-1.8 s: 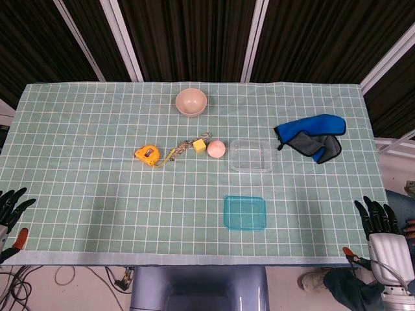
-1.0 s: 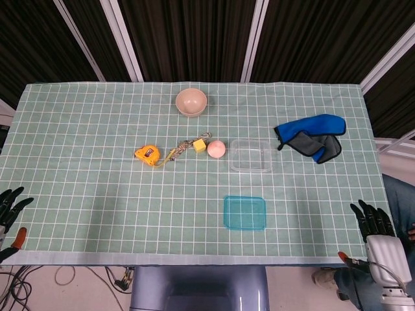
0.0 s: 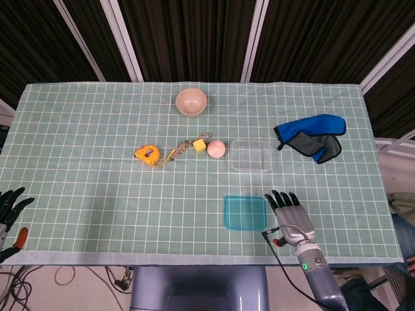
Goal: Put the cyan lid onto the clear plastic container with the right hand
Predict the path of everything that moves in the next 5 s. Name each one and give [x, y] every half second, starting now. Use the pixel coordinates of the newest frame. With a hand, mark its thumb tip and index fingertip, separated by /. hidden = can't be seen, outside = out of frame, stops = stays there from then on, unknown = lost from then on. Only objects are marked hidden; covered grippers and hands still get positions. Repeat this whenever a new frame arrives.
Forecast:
right robot hand: [274, 240]/[265, 194] [255, 235]/[250, 190] [250, 232]/[247, 189] [248, 233]/[244, 190] [244, 233]/[241, 190] [243, 232]/[240, 190] [242, 232]/[239, 190] stops

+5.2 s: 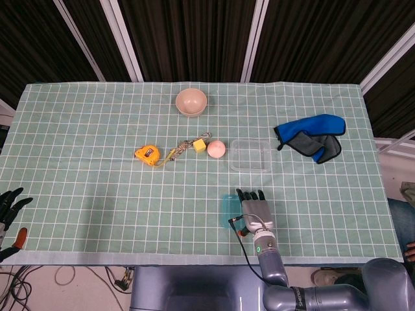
cyan lid: [244, 211] [244, 210] [249, 202] [261, 177] [261, 159] [257, 156] [254, 155] [253, 154] stops
left robot hand: [24, 228]/[33, 199] [24, 227]/[32, 198] [23, 227]/[30, 197] [20, 226]/[27, 197] [18, 225]/[23, 196] stops
right robot hand: [238, 232]/[237, 189] [239, 231]/[237, 188] [245, 224]/[241, 179] [257, 198]/[255, 152] [257, 179]/[256, 134] [253, 174]/[251, 132] [251, 173]/[248, 131] [249, 171]/[247, 131] stops

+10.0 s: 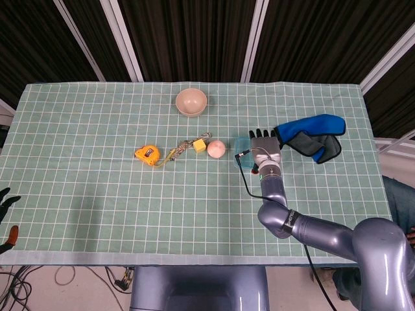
right robot hand: [252, 172]/[250, 131] [255, 157]/[255, 135] [259, 144]/[259, 136] [264, 150]/[264, 143] [269, 157]/[269, 149] [268, 150]/[268, 142] [267, 142]/[268, 134] [265, 142]/[266, 134] [265, 143]/[266, 135] stops

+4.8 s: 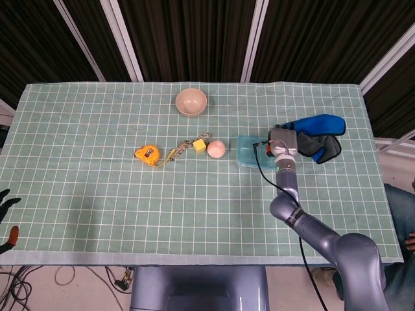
right robot hand: [268, 146]/[269, 138] [264, 146]/[265, 137] [250, 154]/[250, 145] [240, 166]/[239, 157] [239, 167]/[238, 159] [240, 167]/[239, 158] [239, 163]/[239, 154] [240, 154]/[240, 146] [240, 148]/[241, 139] [240, 144]/[240, 136] [238, 143]/[239, 135]

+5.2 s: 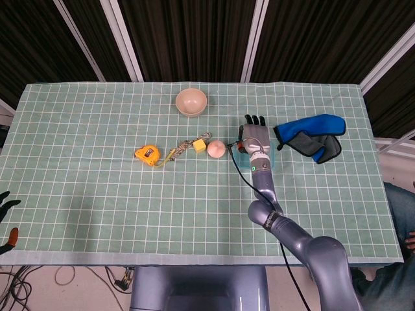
right robot hand: [239, 143]/[240, 134] [240, 144]/[241, 135] [241, 143]/[242, 135] [243, 144]/[244, 136] [246, 145]/[247, 137] [247, 146]/[248, 138] [245, 144]/[245, 136] [243, 142]/[243, 135] [243, 139]/[244, 132] [242, 143]/[242, 135] [242, 143]/[242, 135]

